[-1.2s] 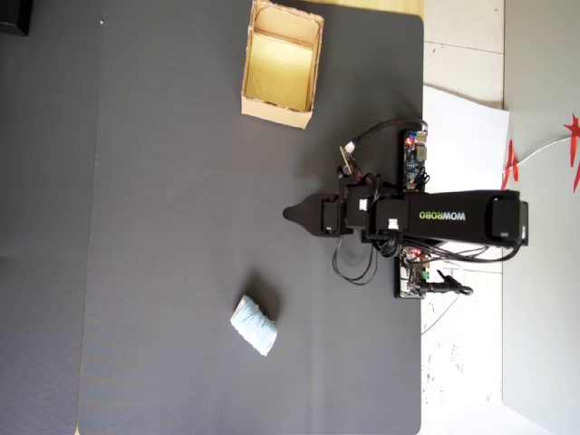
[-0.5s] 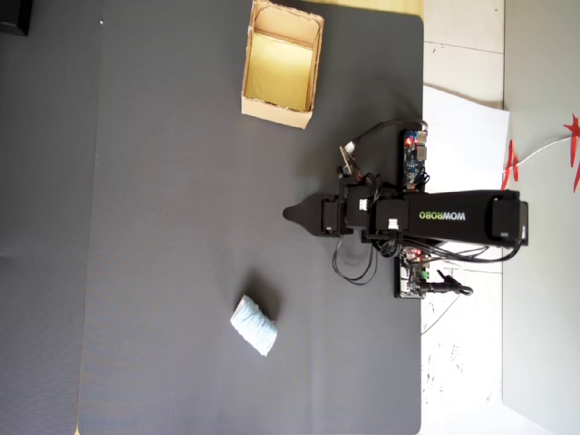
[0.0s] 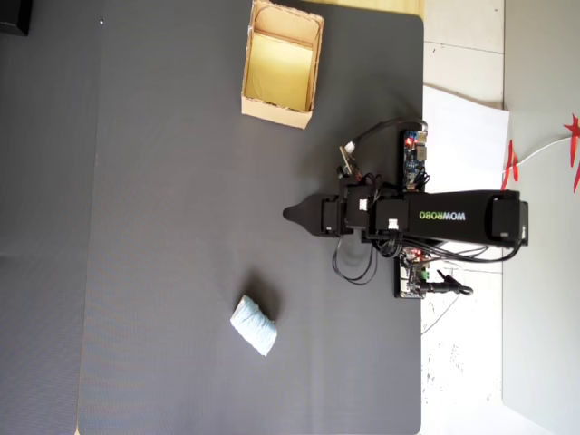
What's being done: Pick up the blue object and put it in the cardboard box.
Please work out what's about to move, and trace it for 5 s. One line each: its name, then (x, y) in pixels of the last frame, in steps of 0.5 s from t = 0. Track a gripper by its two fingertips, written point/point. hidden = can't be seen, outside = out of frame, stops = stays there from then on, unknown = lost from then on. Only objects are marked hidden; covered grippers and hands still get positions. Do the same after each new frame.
black robot gripper: (284, 213)/(290, 214) (284, 213)/(290, 214) (284, 213)/(290, 214) (284, 213)/(290, 214) (284, 218)/(290, 218) (286, 242)/(292, 241) (293, 279)/(298, 275) (281, 312)/(292, 301) (263, 341)/(282, 322) (243, 348)/(269, 322) (242, 340)/(262, 322)

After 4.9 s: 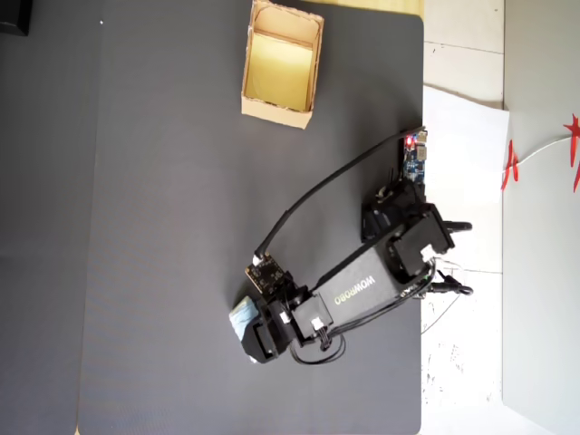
light blue spool of thread: (250, 329) (244, 311) (246, 249) (259, 160) (289, 89) (277, 76) stops
black robot gripper: (243, 341)/(264, 323) (237, 325)/(255, 310) (239, 260)/(253, 254) (251, 163)/(261, 168) (280, 85)/(287, 99) (287, 59)/(290, 90) (274, 104)/(281, 127) (273, 172)/(281, 182) (280, 217)/(287, 218) stops

